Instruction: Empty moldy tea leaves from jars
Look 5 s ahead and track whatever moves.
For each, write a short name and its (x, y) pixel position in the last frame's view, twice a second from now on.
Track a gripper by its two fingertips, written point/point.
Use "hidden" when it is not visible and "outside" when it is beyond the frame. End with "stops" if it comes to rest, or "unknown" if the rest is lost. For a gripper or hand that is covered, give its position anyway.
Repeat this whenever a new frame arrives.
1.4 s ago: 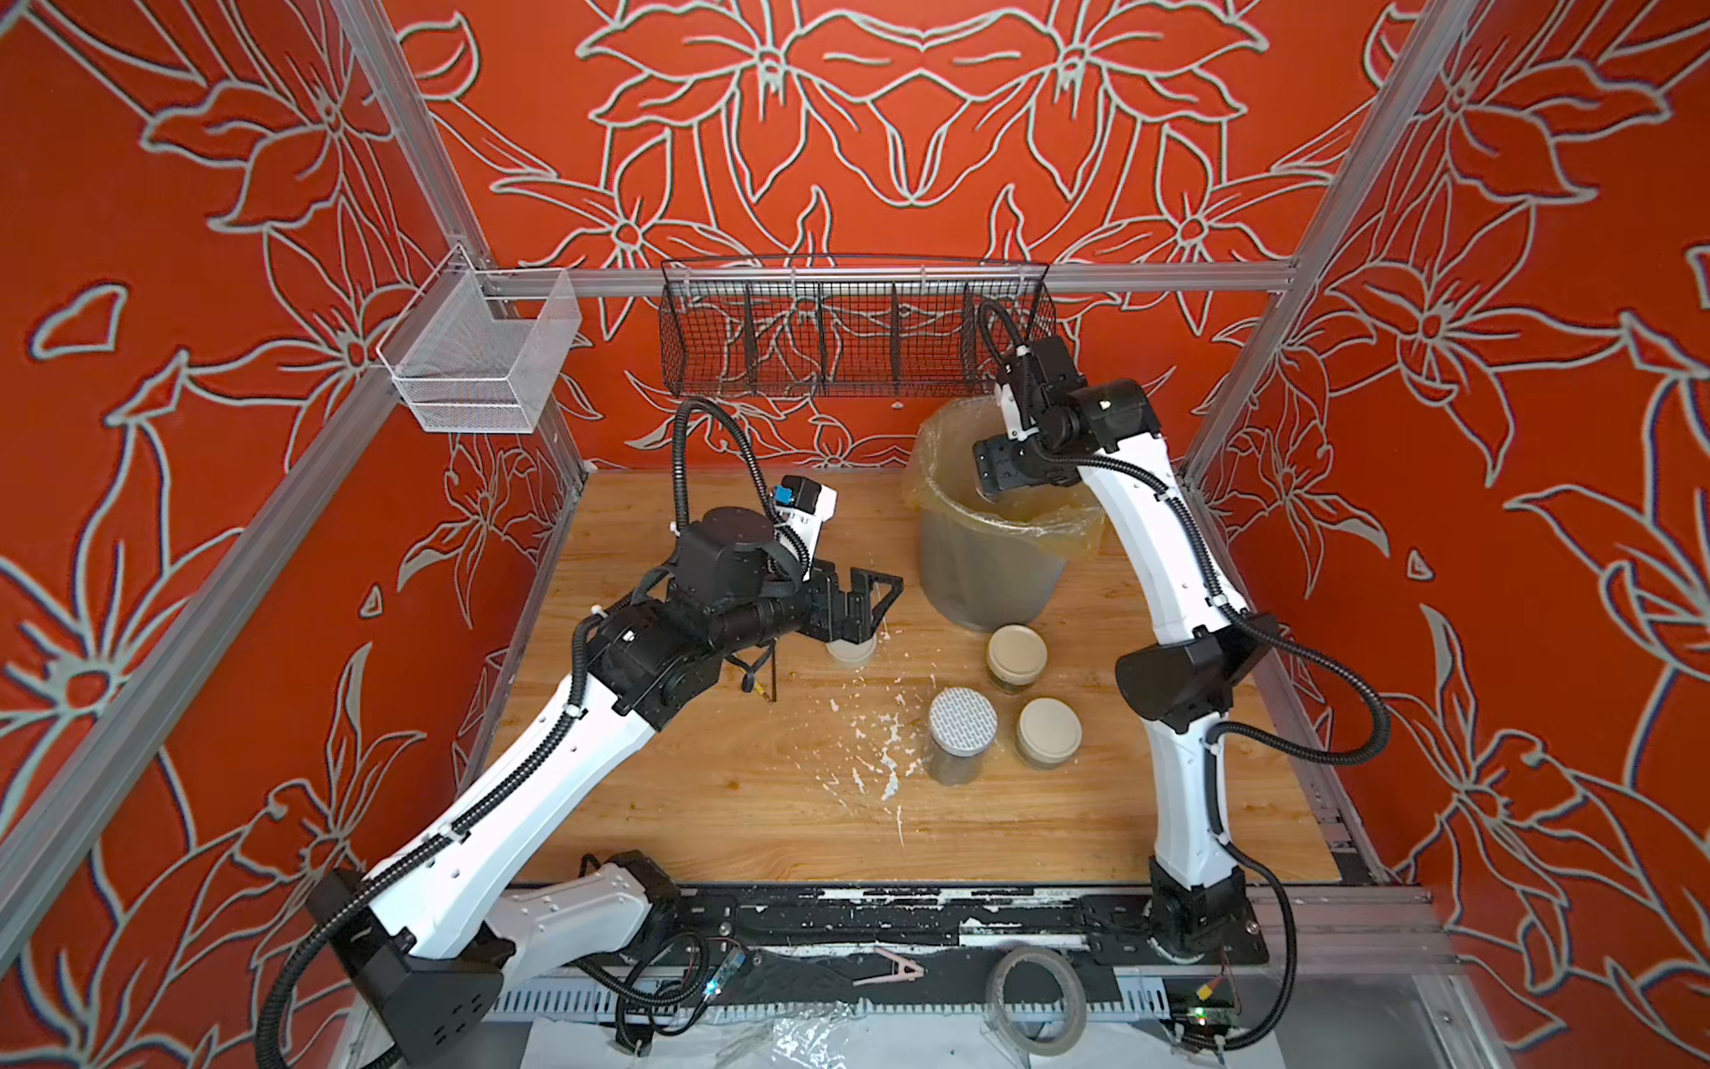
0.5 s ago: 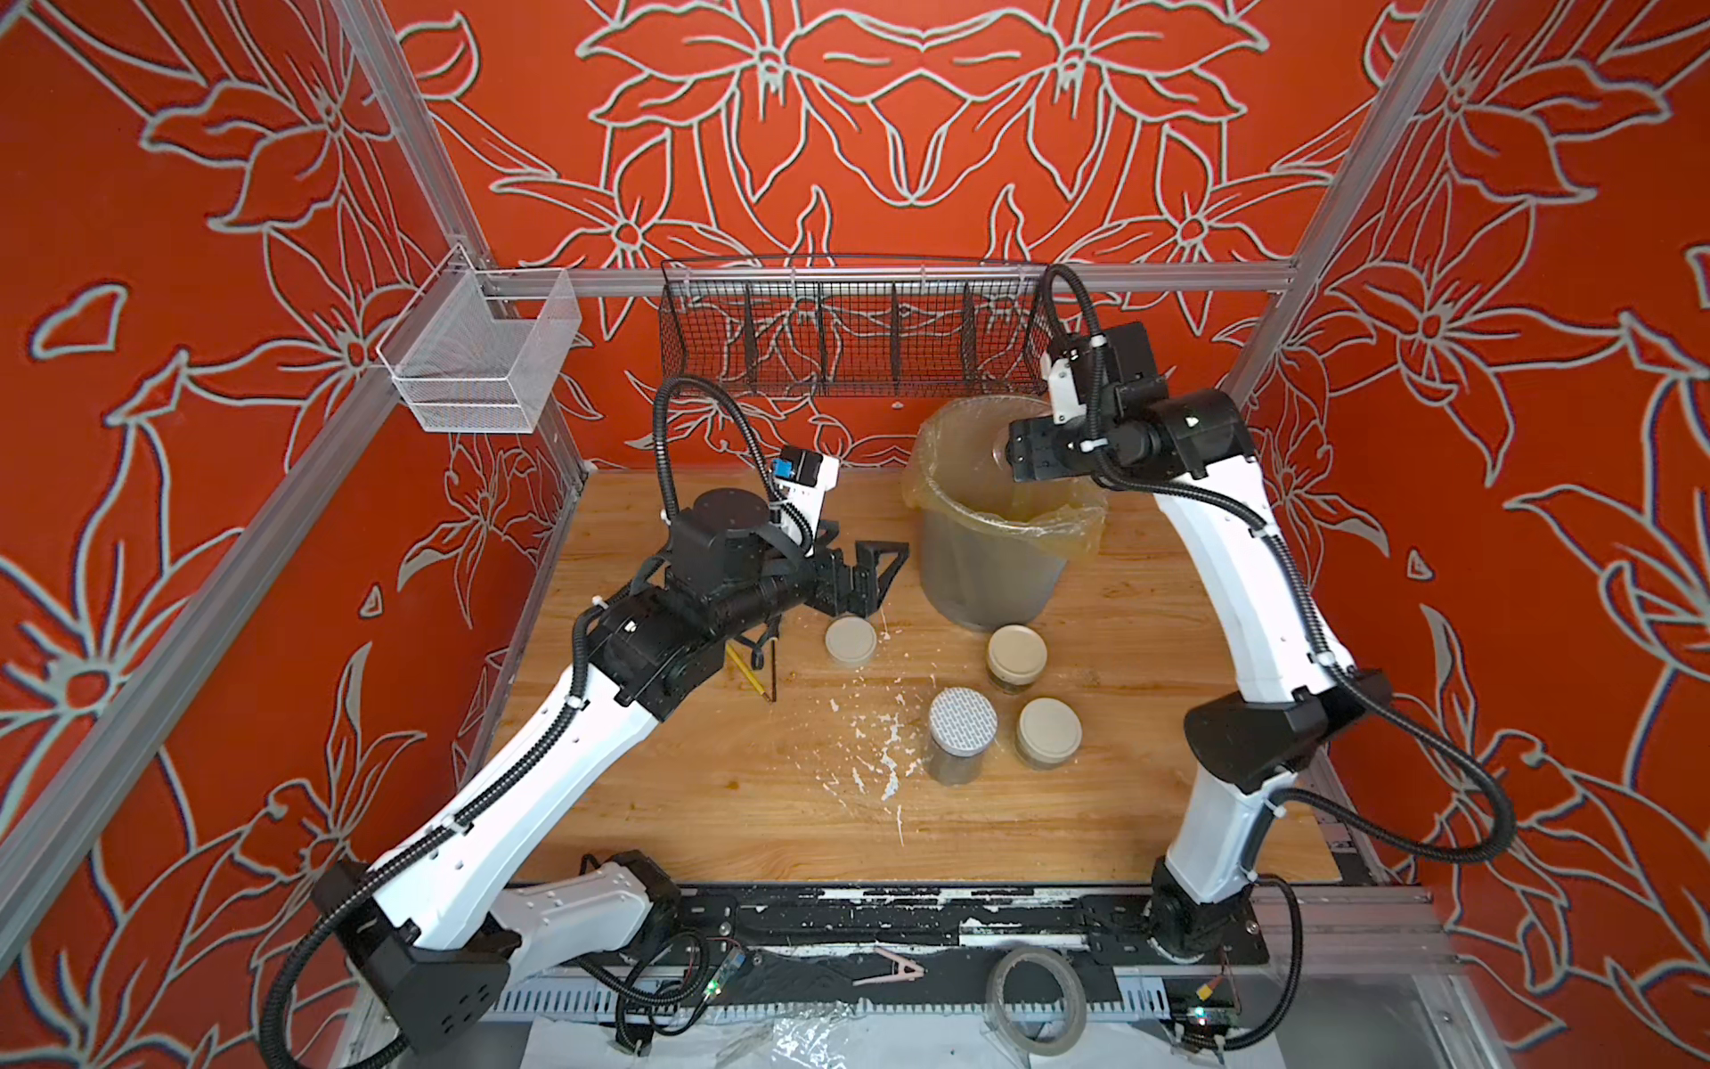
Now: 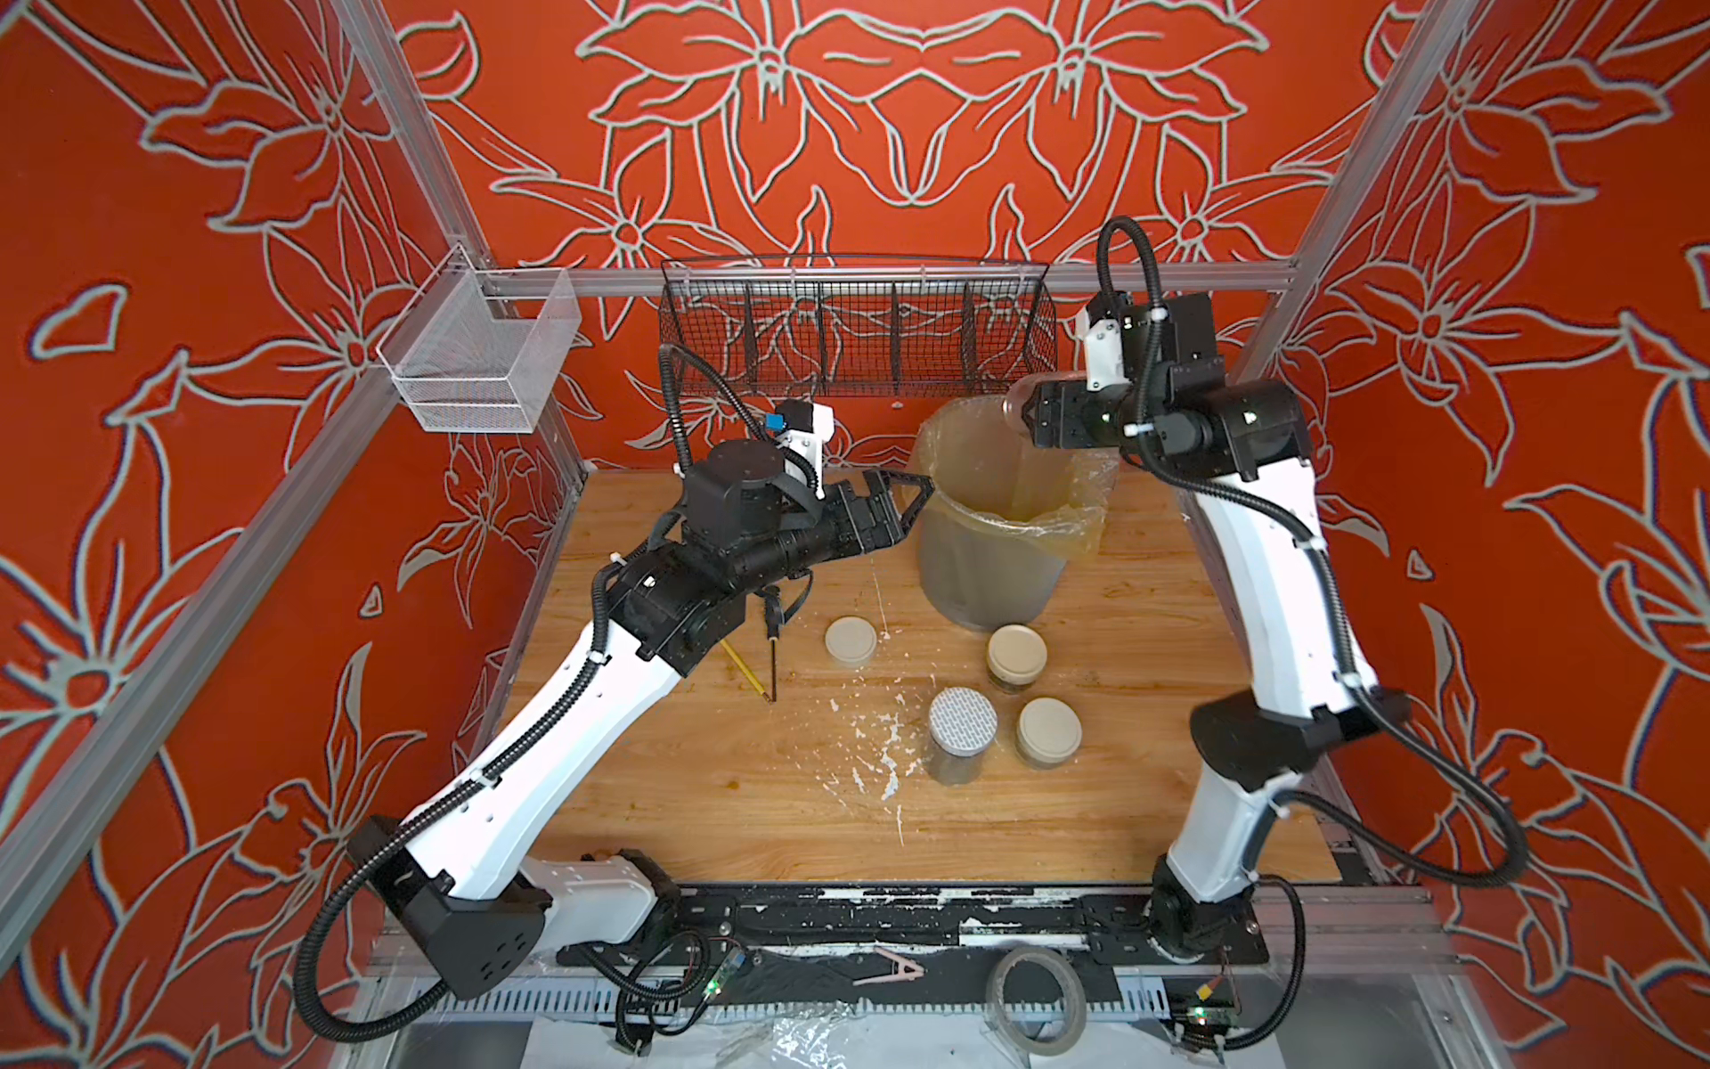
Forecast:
empty clear jar: (1039, 417) (1030, 420) (1020, 423) (1013, 424) (1015, 421) (1017, 418) (1037, 407) (1012, 450) (996, 467) (1021, 446) (1032, 436)
robot's left gripper: (873, 503)/(931, 486) (921, 481)/(966, 430) (986, 460)/(1005, 391) (1019, 454)/(1016, 376) (1042, 447)/(1030, 385) (1025, 460)/(1008, 390) (902, 466)/(907, 393) (787, 518)/(853, 499) (813, 534)/(880, 557) (953, 442)/(982, 522) (1018, 395)/(1036, 479)
robot's right gripper: (1025, 412)/(1089, 410) (1005, 446)/(1064, 447) (999, 428)/(1054, 429) (992, 421)/(1044, 419) (1004, 424)/(1061, 421) (998, 426)/(1054, 429) (1023, 388)/(1085, 393) (1006, 462)/(1065, 453) (996, 461)/(1056, 443) (1005, 434)/(1066, 431) (1000, 435)/(1057, 435)

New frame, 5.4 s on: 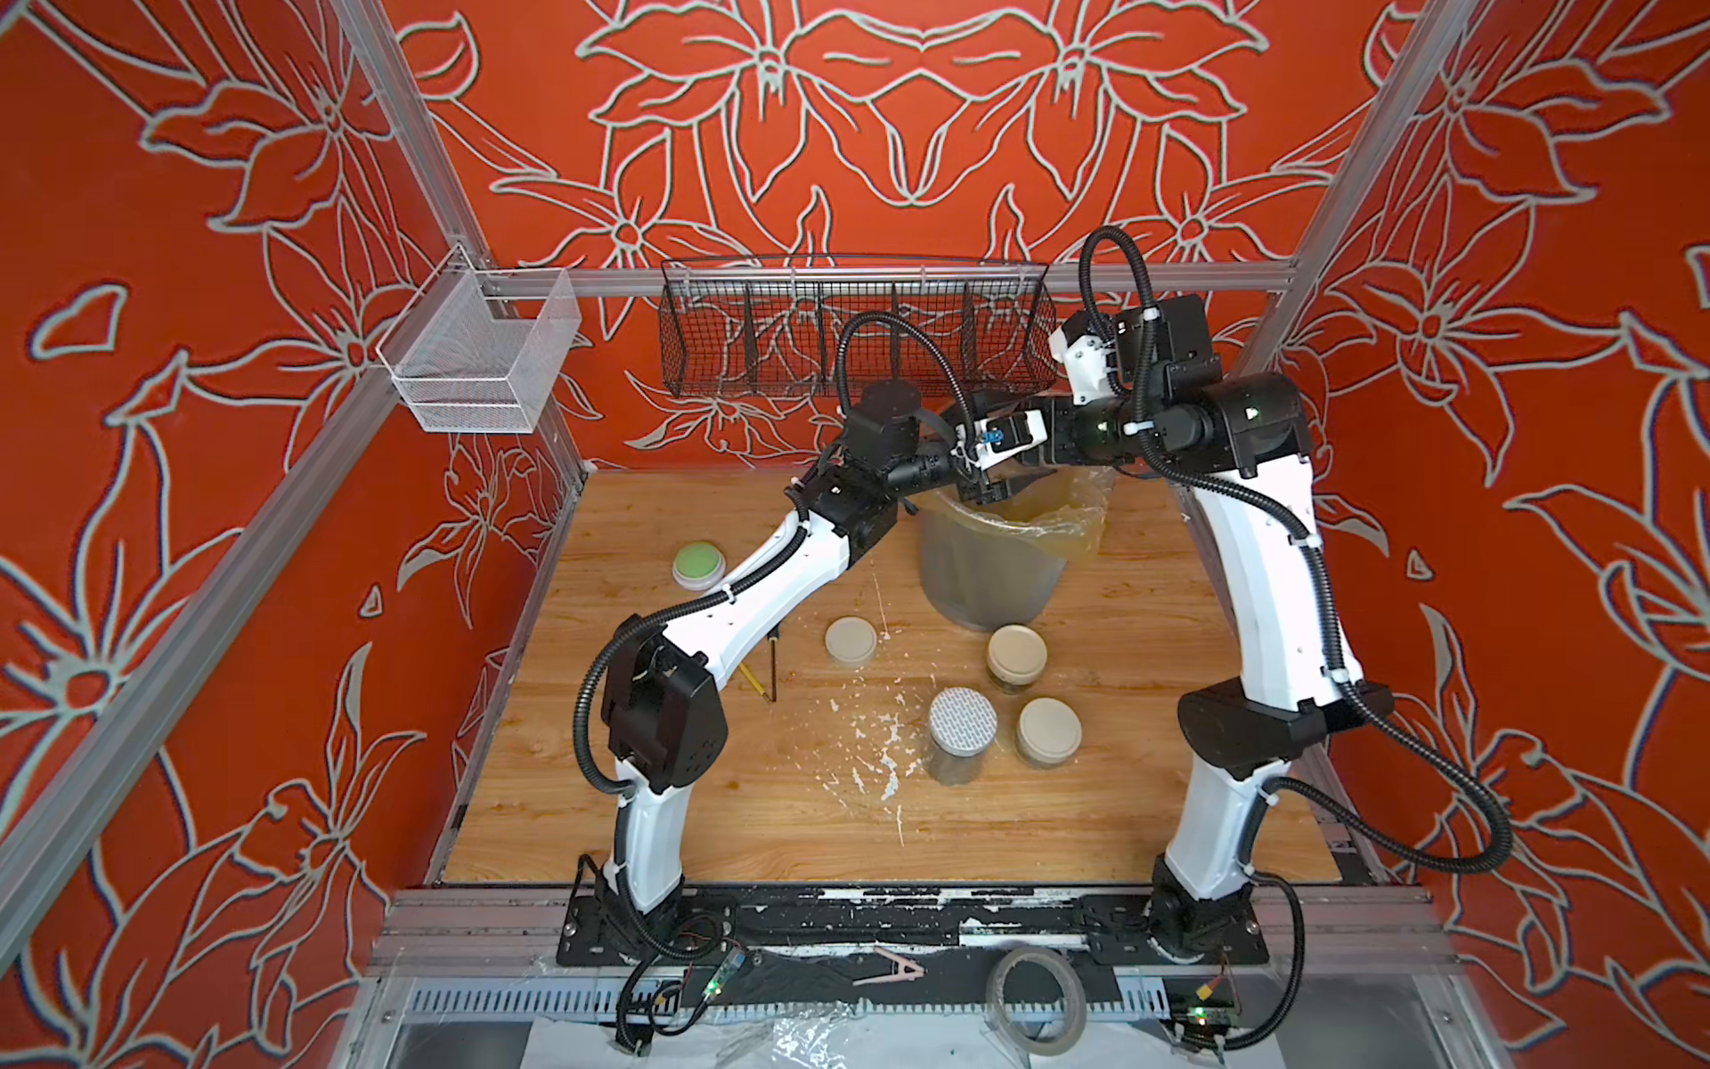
empty clear jar: (1045, 436) (1055, 420) (1065, 406) (1038, 439) (1033, 456) (1037, 410) (1022, 398) (1000, 409) (992, 409) (986, 407) (971, 410)
robot's left gripper: (1034, 399)/(1051, 464) (1030, 374)/(1068, 422) (1002, 394)/(1055, 441) (948, 425)/(1005, 475) (919, 411)/(983, 432) (946, 416)/(998, 469) (980, 382)/(1016, 467) (978, 369)/(1018, 455) (976, 365)/(1013, 435) (969, 362)/(1007, 432) (951, 373)/(991, 441)
robot's right gripper: (997, 437)/(1053, 438) (1005, 392)/(1063, 403) (1034, 373)/(1101, 376) (991, 431)/(1052, 421) (1009, 435)/(1071, 432) (1035, 367)/(1090, 385) (1004, 365)/(1036, 395) (999, 365)/(1016, 403) (995, 361)/(1003, 403) (988, 357)/(990, 403) (971, 364)/(970, 413)

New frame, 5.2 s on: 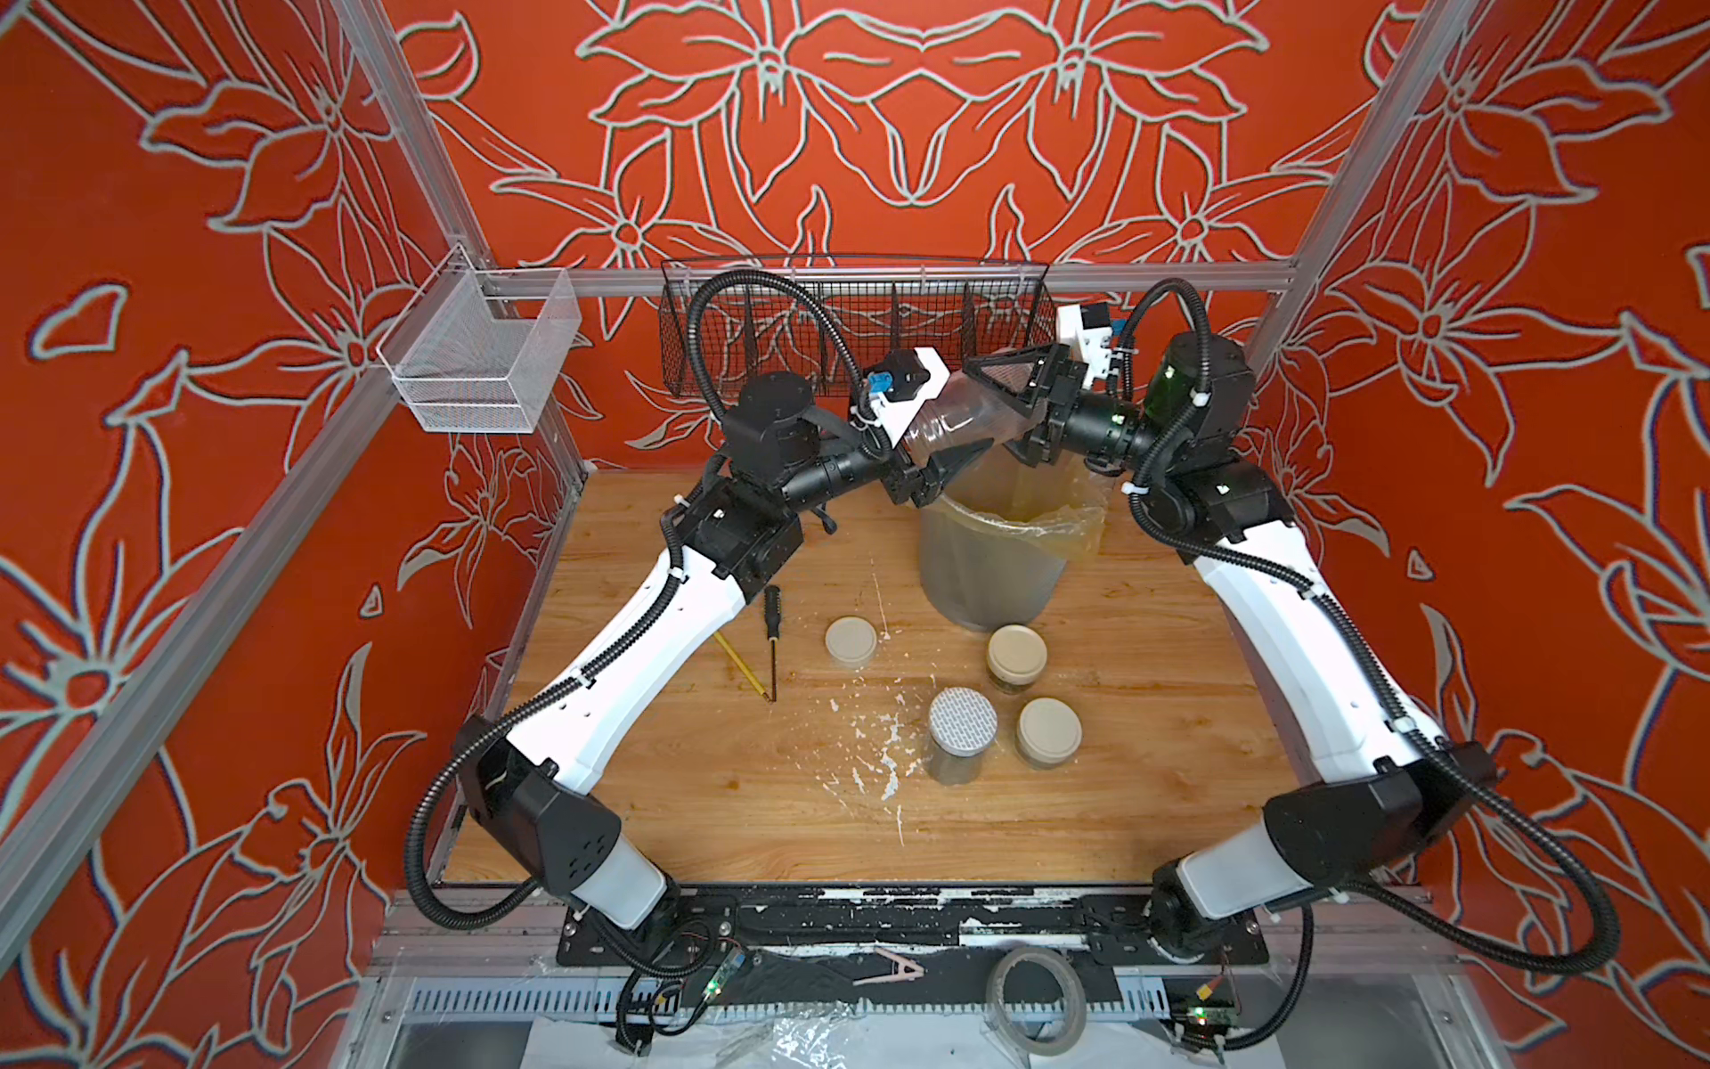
empty clear jar: (965, 412) (892, 395) (828, 496) (815, 631) (828, 685) stops
robot's left gripper: (946, 376)/(988, 439) (856, 371)/(921, 405) (774, 484)/(841, 491) (777, 641)/(837, 646) (805, 680)/(862, 687) (800, 680)/(867, 690) (809, 639)/(883, 648) (886, 665)/(952, 706) (933, 683)/(992, 733) (940, 695)/(995, 748) (936, 702)/(982, 747)
robot's right gripper: (969, 363)/(974, 407) (1024, 363)/(1048, 395) (1011, 418)/(1053, 436) (981, 496)/(1035, 498) (974, 550)/(1033, 545) (976, 560)/(1036, 555) (1024, 572)/(1090, 572) (1095, 678)/(1170, 689) (1094, 705)/(1169, 716) stops

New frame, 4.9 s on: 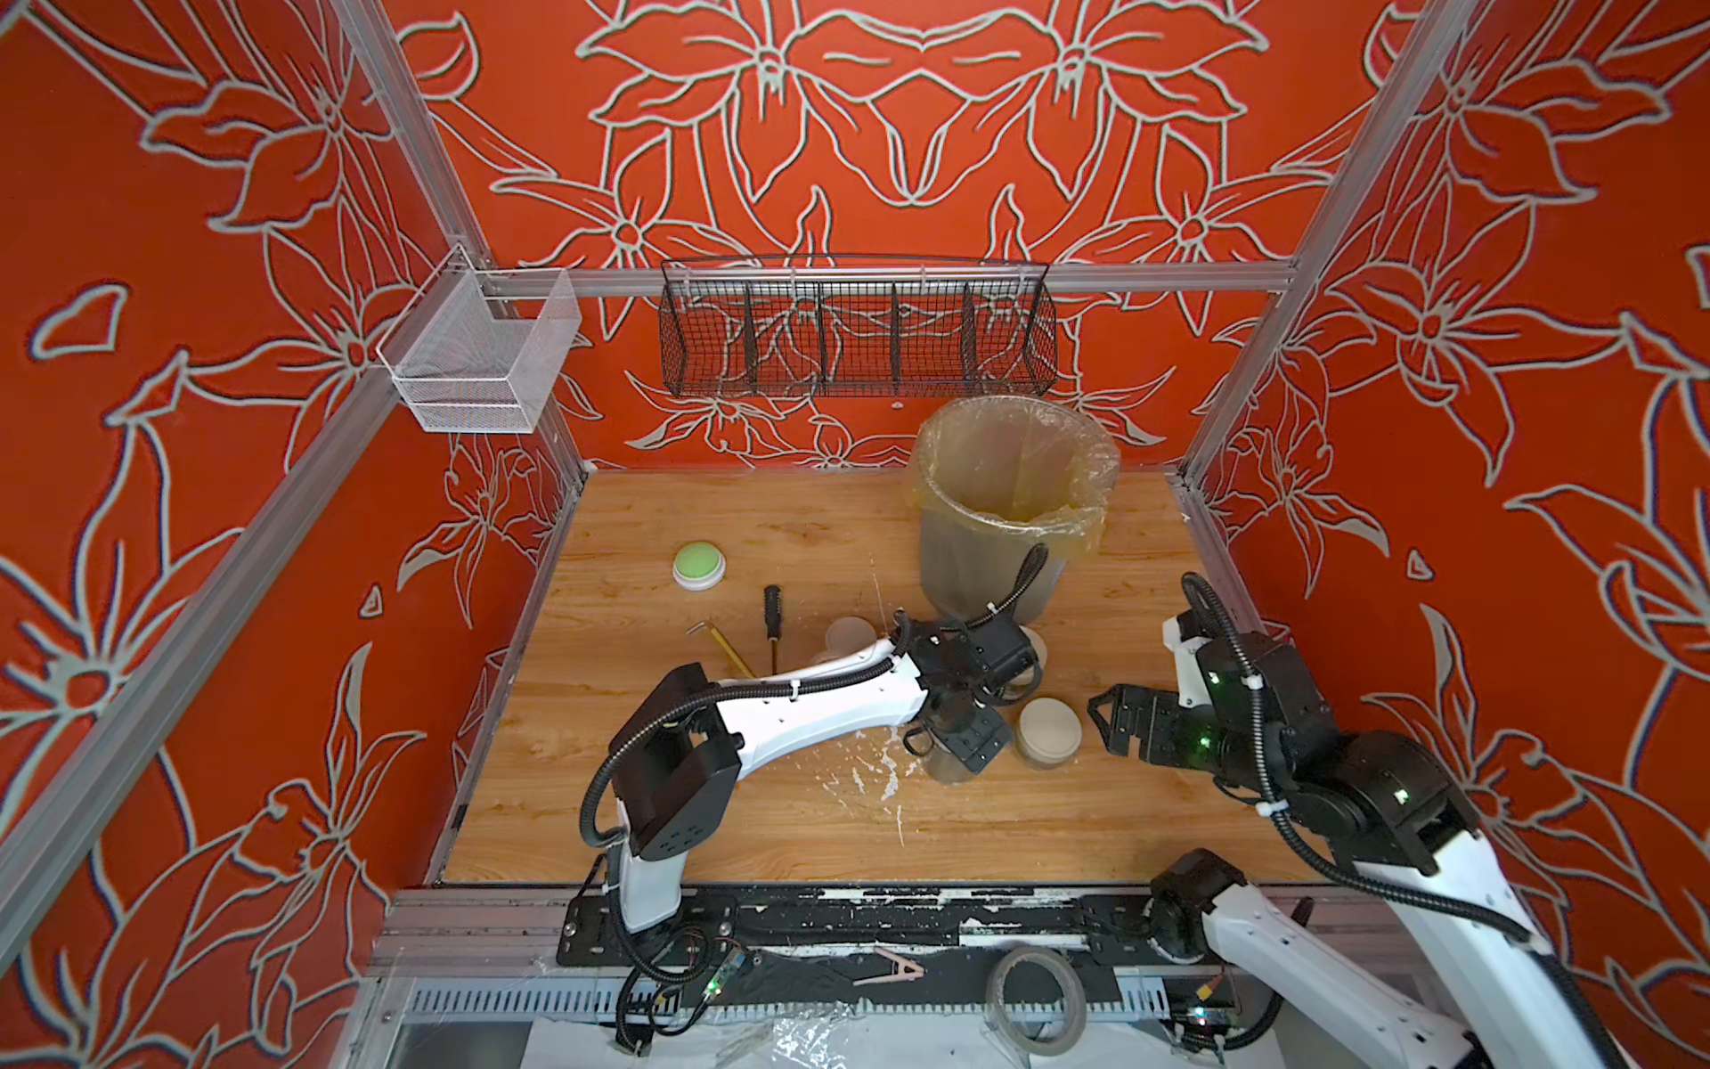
clear jar with tea leaves: (959, 738) (962, 727) (954, 649) (961, 646) (968, 643) (973, 638) (977, 632) (981, 629) (981, 631) (983, 629) (992, 621)
white patterned lid: hidden hidden (930, 623) (934, 620) (939, 616) (944, 611) (950, 606) (954, 602) (954, 606) (957, 602) (967, 592)
robot's left gripper: (936, 700)/(984, 749) (938, 689)/(987, 733) (910, 623)/(965, 652) (919, 626)/(972, 653) (921, 620)/(974, 646) (920, 618)/(973, 644) (927, 617)/(979, 642) (921, 595)/(977, 642) (940, 571)/(984, 639) (947, 580)/(983, 637) (942, 578)/(994, 604)
robot's right gripper: (1090, 703)/(1165, 715) (1083, 682)/(1152, 686) (1014, 685)/(1062, 634) (975, 692)/(1007, 619) (952, 687)/(975, 619) (949, 687)/(971, 618) (950, 682)/(971, 621) (960, 671)/(984, 609) (961, 680)/(981, 616) (960, 680)/(980, 615) (967, 658)/(999, 598)

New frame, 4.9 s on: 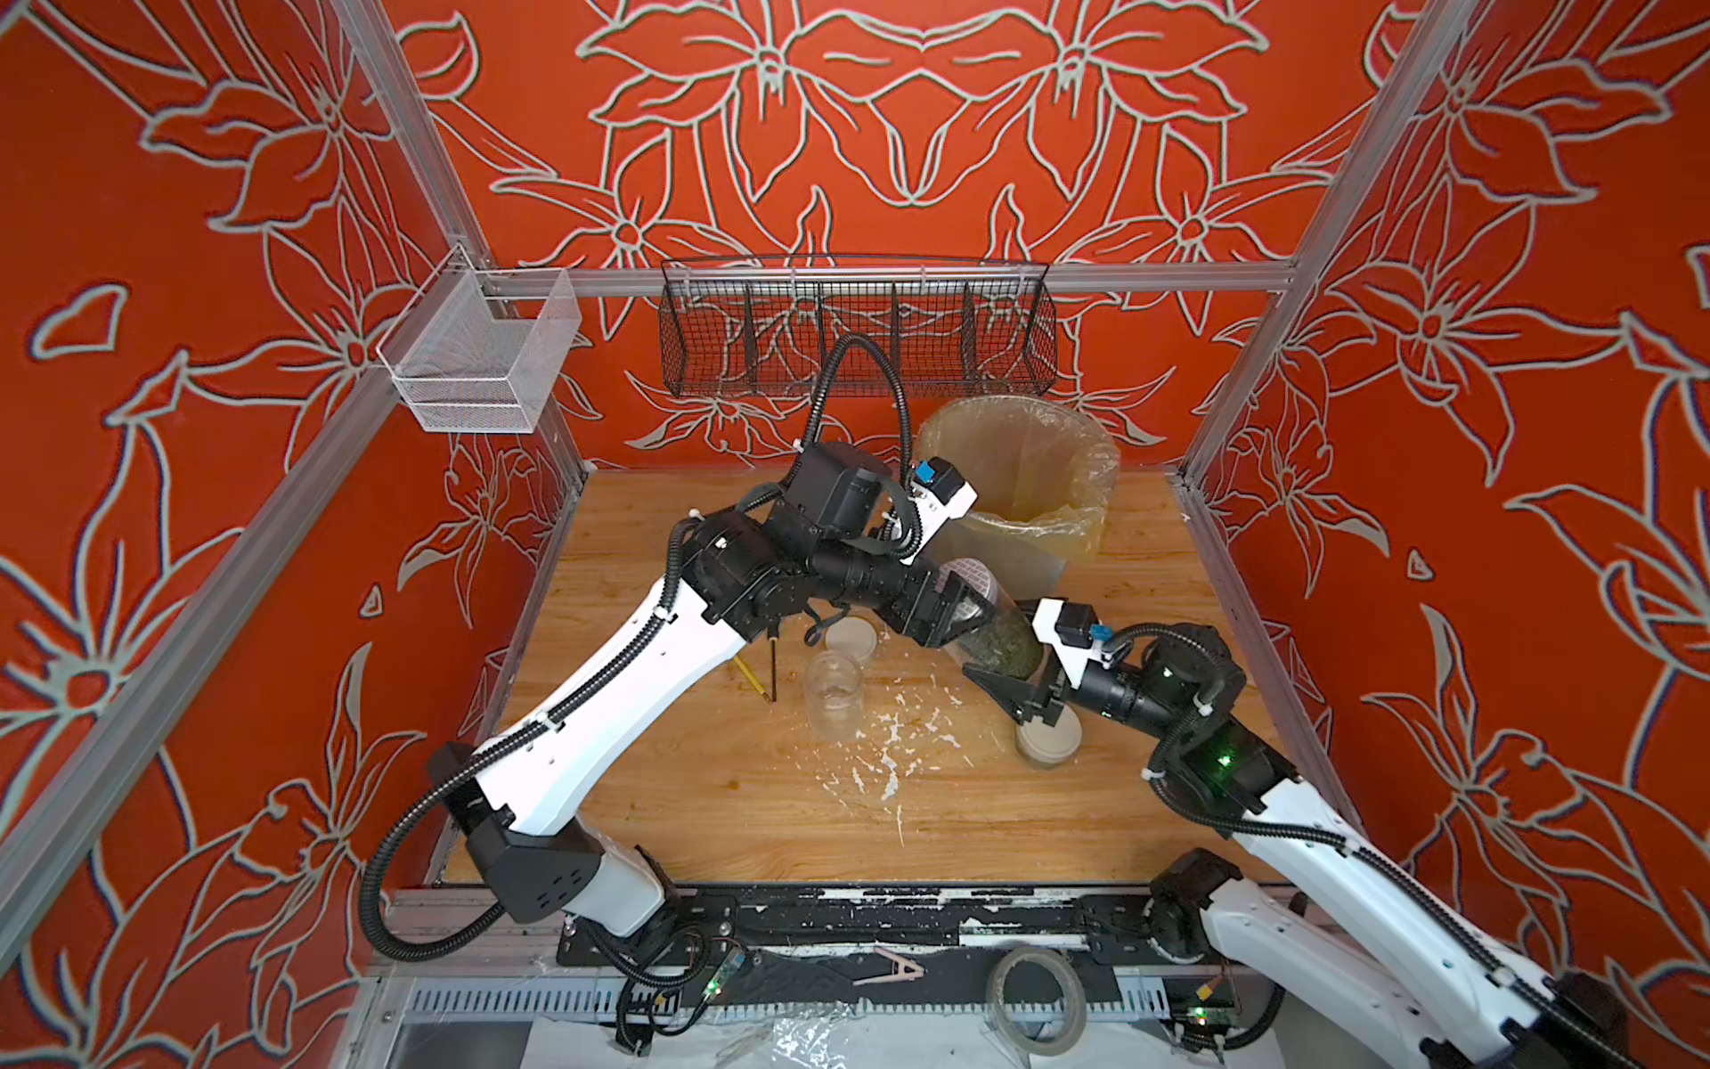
white patterned lid: (967, 593) (964, 587) (972, 583) (959, 606) (951, 617) (951, 615) (952, 612) (953, 607) (955, 601) (963, 586) (940, 559)
robot's left gripper: (942, 578)/(991, 613) (930, 563)/(997, 567) (913, 544)/(964, 598) (944, 563)/(960, 652) (959, 578)/(968, 663) (960, 578)/(970, 662) (960, 572)/(973, 641) (948, 567)/(971, 643) (955, 583)/(973, 643) (951, 575)/(979, 625) (928, 565)/(981, 580)
robot's right gripper: (966, 665)/(993, 604) (975, 642)/(1014, 584) (978, 649)/(1016, 589) (972, 672)/(1001, 607) (969, 681)/(995, 614) (967, 680)/(992, 614) (967, 679)/(992, 612) (967, 674)/(993, 608) (967, 674)/(993, 608) (970, 655)/(1003, 591) (982, 630)/(1025, 575)

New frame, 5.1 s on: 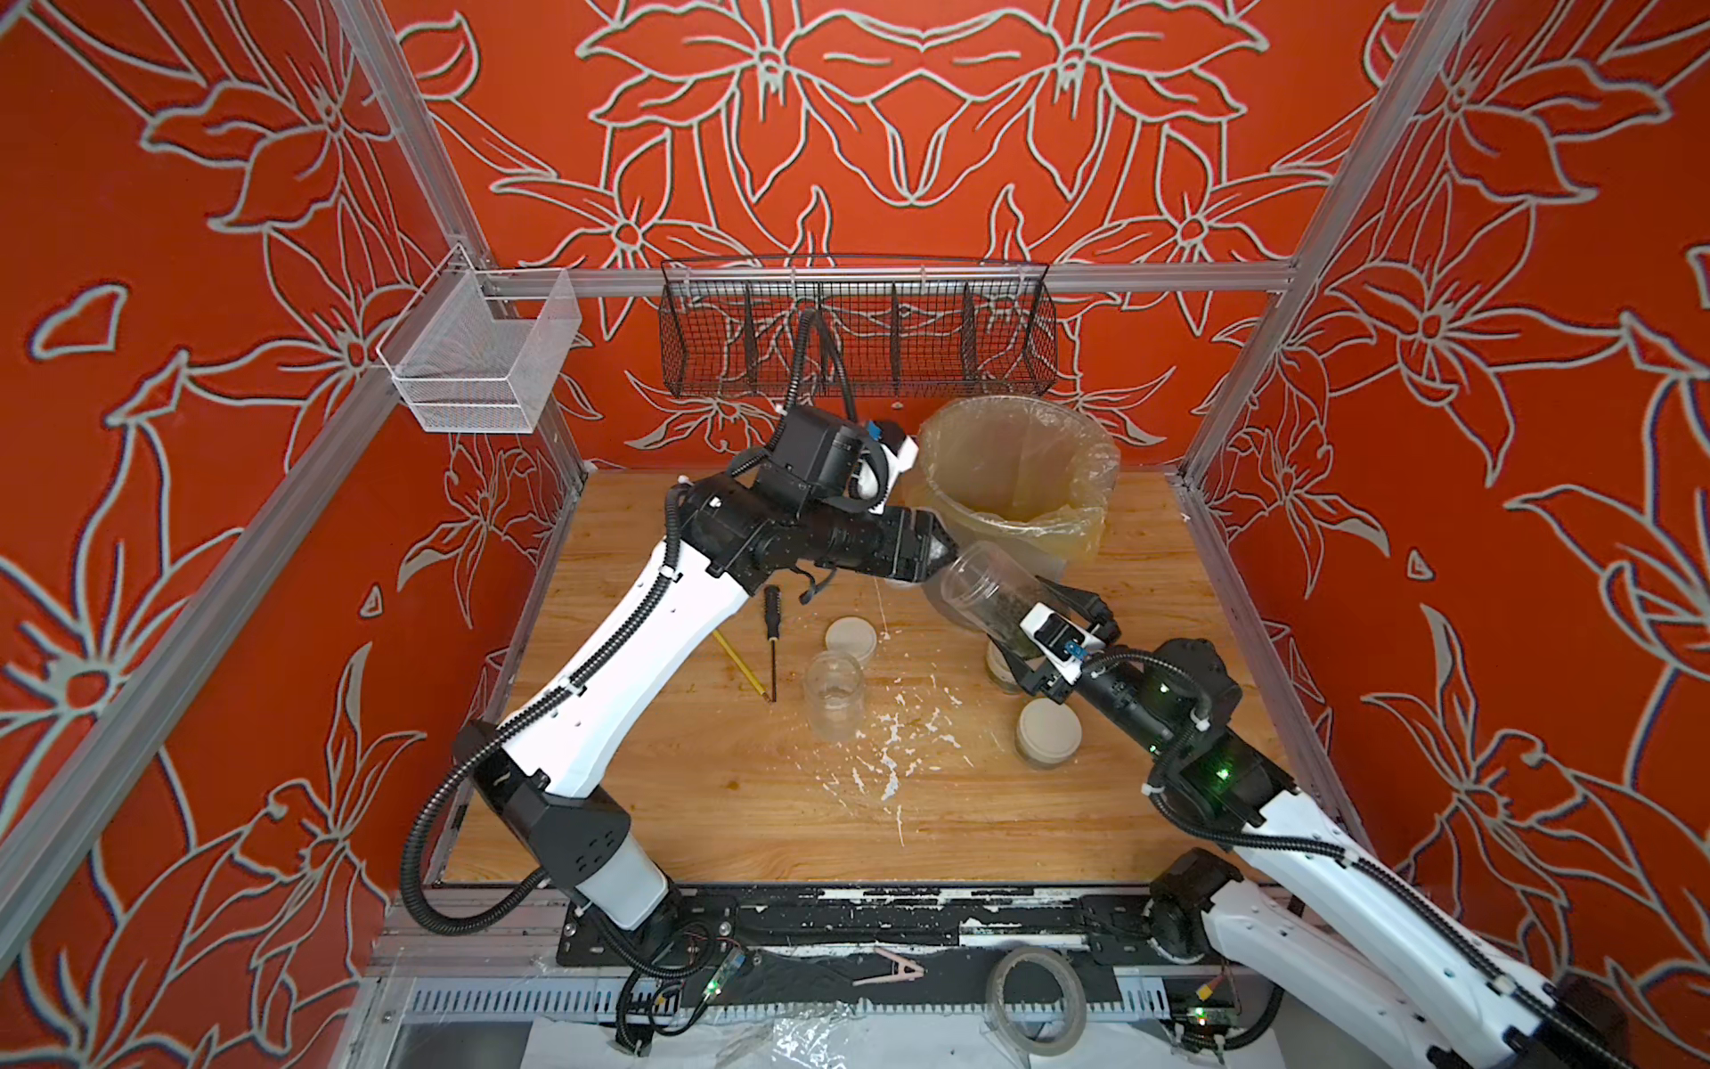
clear jar with tea leaves: (994, 599) (1069, 580) (1149, 585) (1154, 588) (1145, 591) (1112, 589) (1056, 588) (1023, 590) (1021, 590) (1014, 572) (1007, 545)
white patterned lid: (932, 551) hidden hidden hidden hidden (949, 740) stops
robot's left gripper: (900, 546)/(955, 553) (879, 590)/(931, 599) (942, 700)/(989, 732) (934, 716)/(979, 751) (926, 718)/(983, 759) (941, 666)/(1009, 707) (942, 567)/(1007, 599) (959, 557)/(1020, 585) (994, 559)/(1041, 579) (995, 544)/(1040, 558) (978, 514)/(1023, 515)
robot's right gripper: (990, 633)/(1034, 580) (1046, 600)/(1110, 567) (1118, 600)/(1193, 584) (1112, 608)/(1185, 592) (1104, 608)/(1176, 591) (1083, 611)/(1151, 587) (1019, 621)/(1070, 580) (997, 633)/(1036, 579) (992, 639)/(1027, 582) (990, 636)/(1033, 566) (976, 607)/(1025, 540)

